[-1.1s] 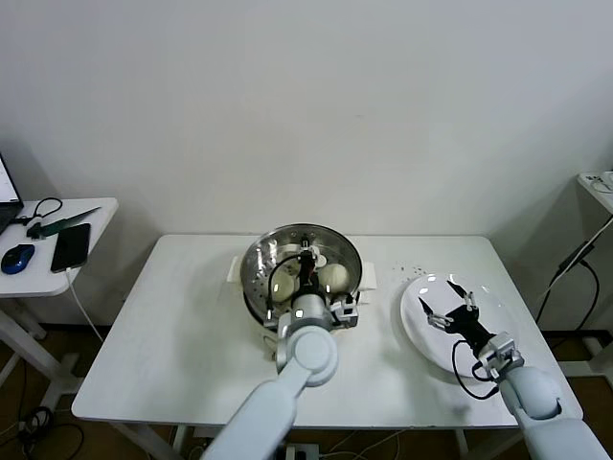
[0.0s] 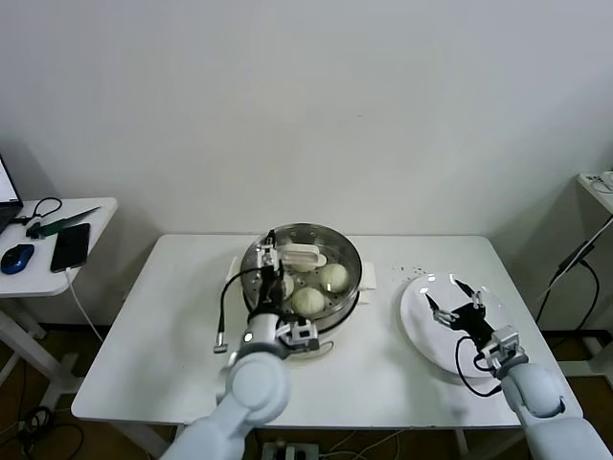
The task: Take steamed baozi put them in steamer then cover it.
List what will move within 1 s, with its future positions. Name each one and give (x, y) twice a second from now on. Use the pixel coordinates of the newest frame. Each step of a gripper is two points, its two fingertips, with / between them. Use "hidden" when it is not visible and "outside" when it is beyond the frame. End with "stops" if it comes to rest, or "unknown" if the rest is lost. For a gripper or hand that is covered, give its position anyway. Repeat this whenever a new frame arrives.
robot's left gripper: (273, 230)/(281, 260) (220, 230)/(241, 257) (167, 269)/(207, 285)

